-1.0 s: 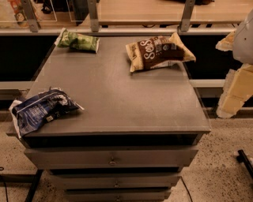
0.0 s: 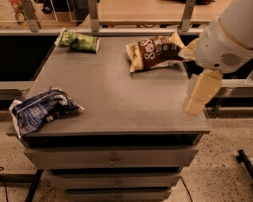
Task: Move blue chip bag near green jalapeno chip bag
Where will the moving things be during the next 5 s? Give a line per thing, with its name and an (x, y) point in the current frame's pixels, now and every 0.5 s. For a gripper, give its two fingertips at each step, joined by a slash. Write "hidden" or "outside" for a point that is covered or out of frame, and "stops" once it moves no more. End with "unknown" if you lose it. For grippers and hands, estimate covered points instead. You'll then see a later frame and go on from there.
blue chip bag: (42, 111) (42, 111) (42, 111) (42, 111) (42, 111) (42, 111) (42, 111) (42, 111) (42, 111) (38, 117) (36, 116)
robot gripper: (188, 117)/(179, 54) (142, 129)/(133, 64) (137, 125)/(130, 64) (117, 119)/(116, 61) (101, 114)/(106, 62) (91, 117)/(96, 66) (81, 120)/(87, 70) (72, 123)/(78, 75) (64, 125)/(68, 84) (62, 114)/(65, 95) (60, 108)/(62, 97)

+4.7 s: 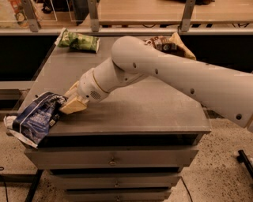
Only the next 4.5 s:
blue chip bag: (36, 118) (36, 115) (35, 112) (38, 93) (49, 69) (64, 53) (72, 47) (76, 45) (79, 44) (79, 54)
robot gripper: (62, 110)/(63, 98) (60, 106)/(61, 96) (58, 103)/(60, 94) (56, 81)/(59, 73) (65, 60)/(68, 50) (79, 45)/(82, 37) (85, 39)/(88, 31) (87, 36)/(91, 29) (89, 34)/(93, 27) (84, 43)/(96, 22)

